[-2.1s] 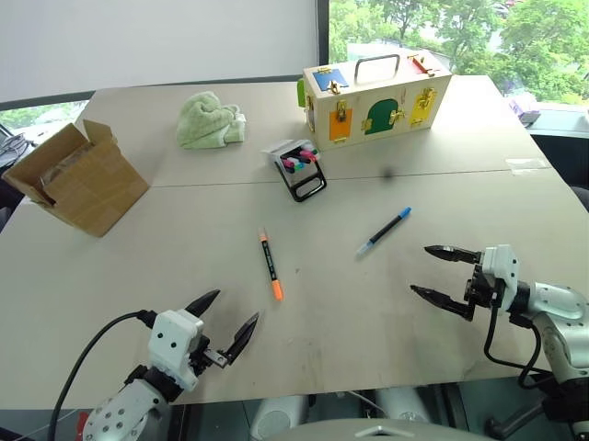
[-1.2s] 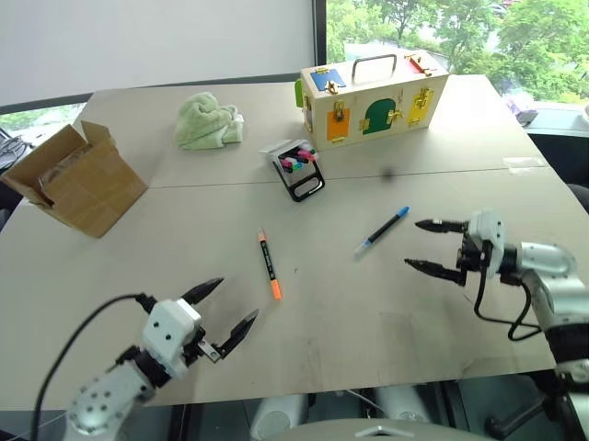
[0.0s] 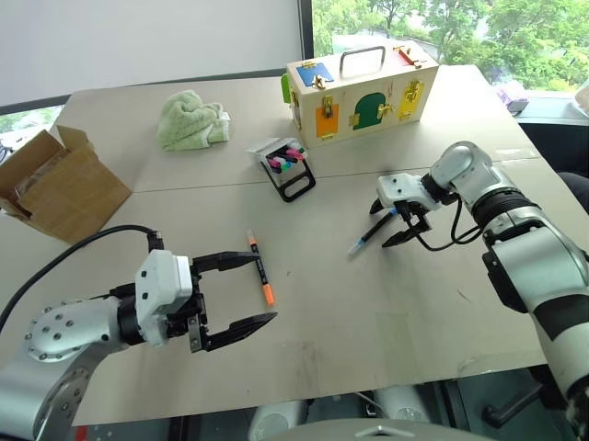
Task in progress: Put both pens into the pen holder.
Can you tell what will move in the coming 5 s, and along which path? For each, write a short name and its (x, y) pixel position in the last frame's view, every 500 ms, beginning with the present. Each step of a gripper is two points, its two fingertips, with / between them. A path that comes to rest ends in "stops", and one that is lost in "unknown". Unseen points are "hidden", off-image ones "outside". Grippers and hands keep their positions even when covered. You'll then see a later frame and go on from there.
black pen with blue ends: (374, 231) (374, 229) (350, 189) (324, 209) (322, 209) (281, 173) (289, 168) (287, 164) (283, 162) (280, 160) (278, 158)
left gripper: (260, 256)/(278, 313) (248, 244)/(275, 283) (259, 189)/(291, 203) (308, 175)/(339, 187) (329, 185)/(335, 188) (292, 144)/(296, 153) (305, 140)/(311, 140) (301, 138)/(305, 138) (295, 135)/(300, 135) (287, 135)/(298, 147) (268, 117)/(305, 167)
right gripper: (370, 213)/(382, 246) (370, 227)/(374, 234) (346, 186)/(345, 193) (324, 206)/(323, 215) (320, 204)/(319, 213) (375, 201)/(368, 223) (422, 185)/(404, 207) (424, 192)/(406, 215) stops

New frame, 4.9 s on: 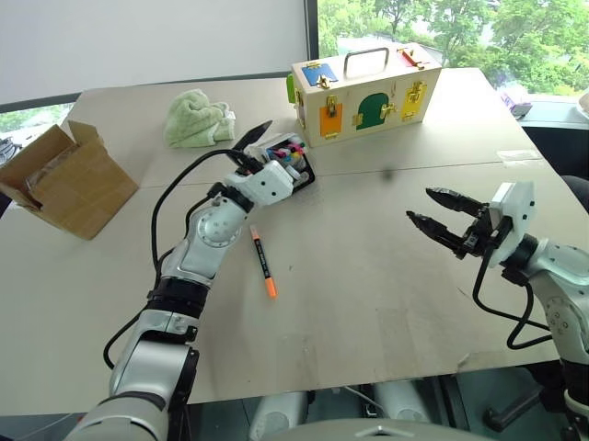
black pen with blue ends: (279, 159) (277, 157) (277, 157) (276, 157) (274, 157) stops
black pen with orange ends: (263, 262) (263, 262) (264, 262) (264, 261) (262, 261) (262, 262) (257, 262) (253, 244) (243, 213) (244, 189) (273, 152)
left gripper: (272, 120)/(308, 174) (259, 109)/(295, 148) (265, 128)/(301, 164) (253, 203)/(296, 216) (200, 252)/(240, 269) (153, 295)/(184, 331) (145, 292)/(181, 327) (150, 251)/(183, 268) (197, 196)/(214, 191) (251, 170)/(257, 171) (286, 123)/(293, 131)
right gripper: (425, 189)/(406, 212) (425, 189)/(406, 211) (424, 195)/(405, 217) (404, 224)/(389, 252) (335, 236)/(317, 274) (271, 246)/(253, 278) (262, 259)/(252, 277) (265, 247)/(261, 254) (261, 222)/(257, 229) (289, 204)/(280, 216) (380, 179)/(360, 201)

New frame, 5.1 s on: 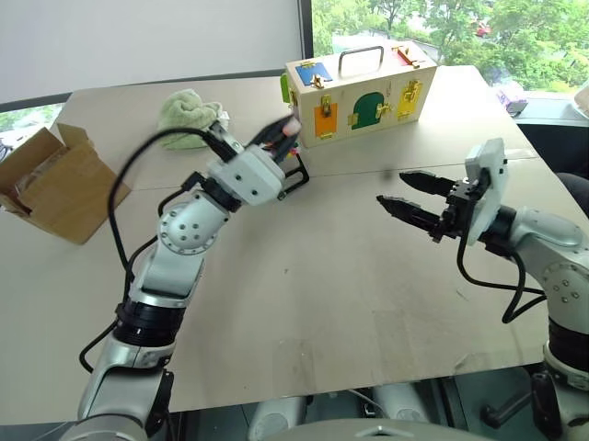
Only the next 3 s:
black pen with orange ends: (279, 145) (283, 144) (284, 152) (282, 156) (281, 159) (279, 157) (276, 155)
left gripper: (294, 114)/(300, 123) (295, 122)/(300, 123) (296, 130)/(301, 130) (290, 126)/(303, 149) (280, 113)/(311, 150) (273, 116)/(306, 152) (289, 143)/(322, 180)
right gripper: (399, 175)/(376, 198) (401, 166)/(377, 191) (397, 167)/(373, 193) (399, 165)/(374, 191) (397, 166)/(372, 191) (394, 168)/(369, 194) (403, 195)/(379, 219)

